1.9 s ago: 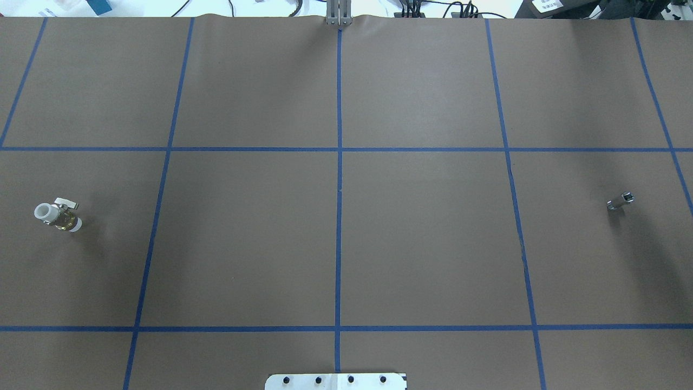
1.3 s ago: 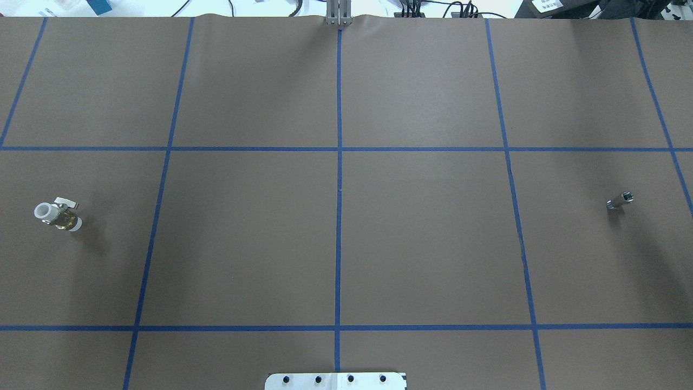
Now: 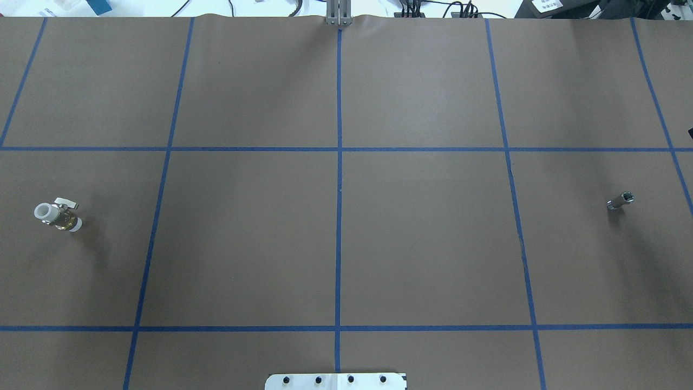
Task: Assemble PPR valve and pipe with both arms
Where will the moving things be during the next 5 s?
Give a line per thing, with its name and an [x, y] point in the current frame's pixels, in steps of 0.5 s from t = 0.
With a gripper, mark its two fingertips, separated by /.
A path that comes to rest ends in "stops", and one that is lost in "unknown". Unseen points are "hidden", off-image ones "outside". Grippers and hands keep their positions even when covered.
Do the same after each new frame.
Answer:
white and brass PPR valve: [60, 217] [60, 217] [60, 217] [60, 217] [60, 217] [63, 214] [93, 190] [196, 170] [286, 170] [337, 175] [339, 179]
robot's left gripper: outside [29, 193]/[71, 196] [21, 212]/[63, 215] [23, 213]/[63, 217] [29, 212]/[65, 216] [44, 212]/[62, 214] [71, 191]/[88, 192] [179, 159]/[197, 156] [291, 161]/[308, 159] [332, 175]/[349, 173] [335, 180]/[351, 179]

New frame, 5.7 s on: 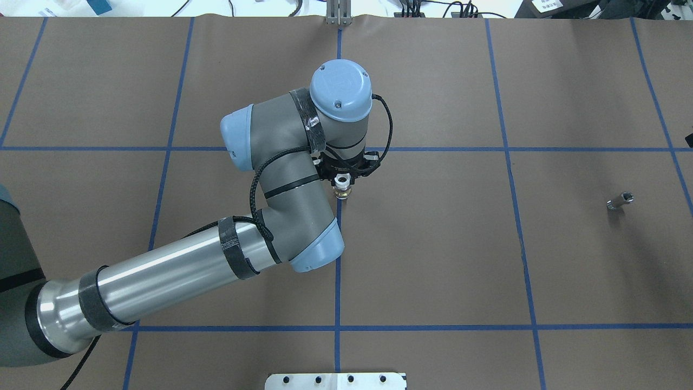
short metal pipe: [620, 202] [620, 202] [620, 202] [620, 202] [620, 202] [620, 202] [620, 202] [620, 202] [620, 202] [620, 201] [601, 187]
robot's left gripper: [334, 181]/[350, 179] [333, 180]/[349, 179] [332, 180]/[348, 179] [329, 178]/[347, 177] [322, 174]/[355, 171] [281, 170]/[316, 167] [259, 174]/[294, 169] [252, 175]/[288, 170] [249, 176]/[284, 172] [249, 176]/[284, 172] [242, 173]/[277, 170]
robot's right gripper: [686, 146]/outside [686, 146]/outside [686, 146]/outside [686, 145]/outside [680, 148]/outside [644, 166]/[683, 159] [616, 185]/[653, 185] [609, 195]/[644, 194] [607, 200]/[636, 199] [613, 200]/[626, 200] [603, 193]/[614, 192]

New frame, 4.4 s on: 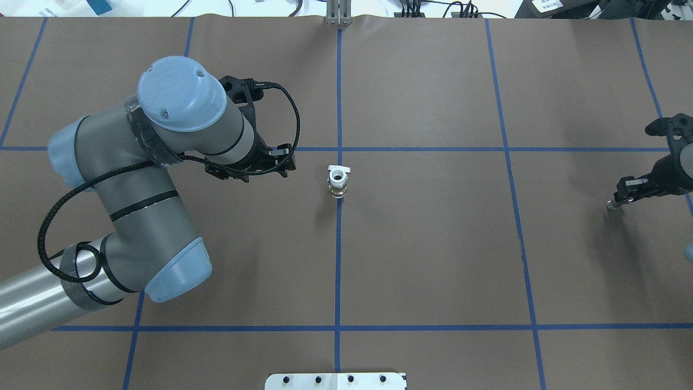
short metal pipe: [620, 202] [606, 191] [551, 153] [462, 153] [373, 153] [342, 164] [339, 168] stops
robot's left gripper: [249, 176]/[284, 172] [246, 174]/[281, 170] [180, 167]/[216, 167] [101, 163]/[138, 169] [67, 163]/[103, 171] [58, 163]/[95, 172] stops
robot's right gripper: [612, 200]/[627, 200] [606, 196]/[618, 195] [541, 143]/[553, 144] [423, 124]/[436, 127] [346, 144]/[359, 148] [335, 162]/[348, 166] [333, 166]/[346, 169] stops

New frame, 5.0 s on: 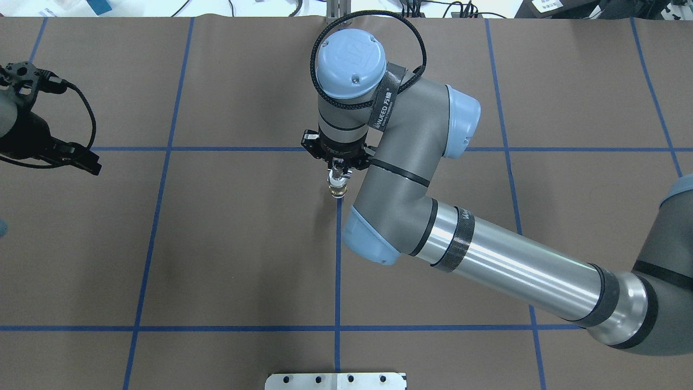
robot's left gripper: [61, 161]/[98, 170] [62, 161]/[98, 169] [61, 161]/[98, 169] [61, 162]/[97, 170] [61, 162]/[97, 170] [61, 162]/[97, 169] [45, 150]/[82, 158] outside/[31, 137] outside outside outside
robot's right gripper: [331, 167]/[344, 171] [332, 168]/[344, 171] [332, 168]/[345, 171] [330, 166]/[344, 169] [320, 161]/[354, 170] [321, 155]/[357, 165] [402, 135]/[446, 147] [523, 125]/[569, 126] [632, 124]/[678, 118] outside outside

